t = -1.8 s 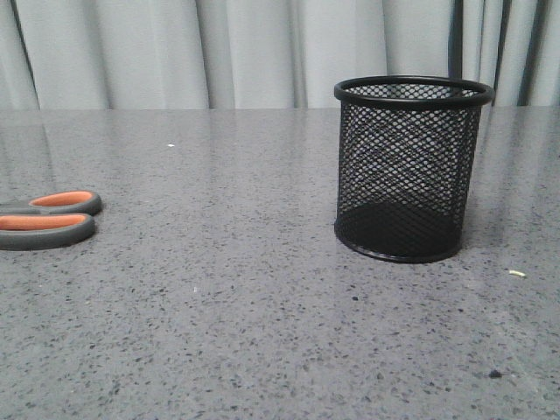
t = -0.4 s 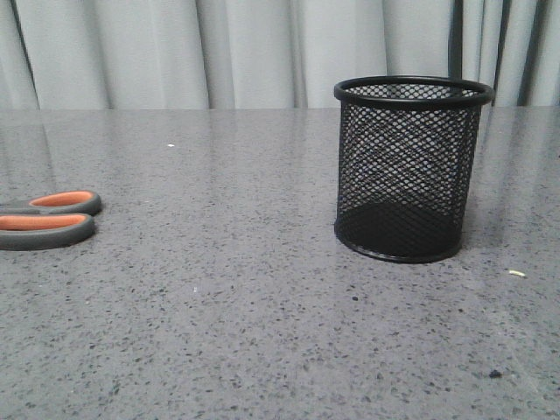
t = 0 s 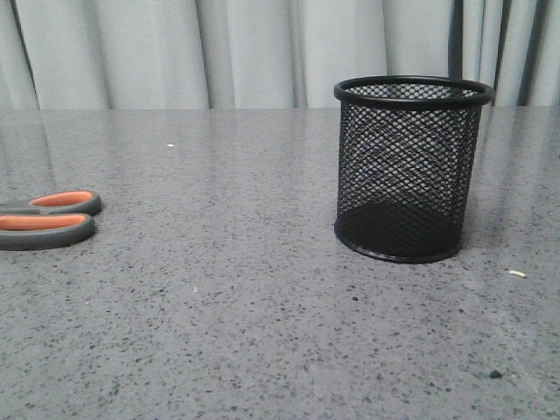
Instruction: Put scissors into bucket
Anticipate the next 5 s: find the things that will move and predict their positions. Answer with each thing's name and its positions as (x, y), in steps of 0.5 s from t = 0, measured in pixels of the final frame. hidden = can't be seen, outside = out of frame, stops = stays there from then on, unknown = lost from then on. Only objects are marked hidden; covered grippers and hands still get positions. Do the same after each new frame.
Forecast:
grey and orange scissors: (35, 220) (35, 220) (35, 220) (35, 220) (35, 220) (35, 220) (35, 220) (38, 221) (48, 149) hidden hidden

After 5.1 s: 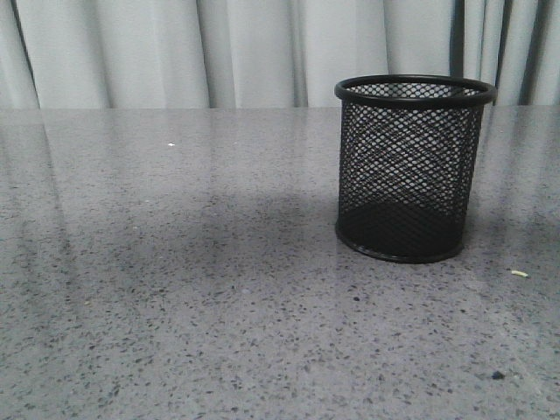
grey and orange scissors: hidden hidden hidden hidden (458, 37) (452, 65) (455, 81) (460, 86) stops

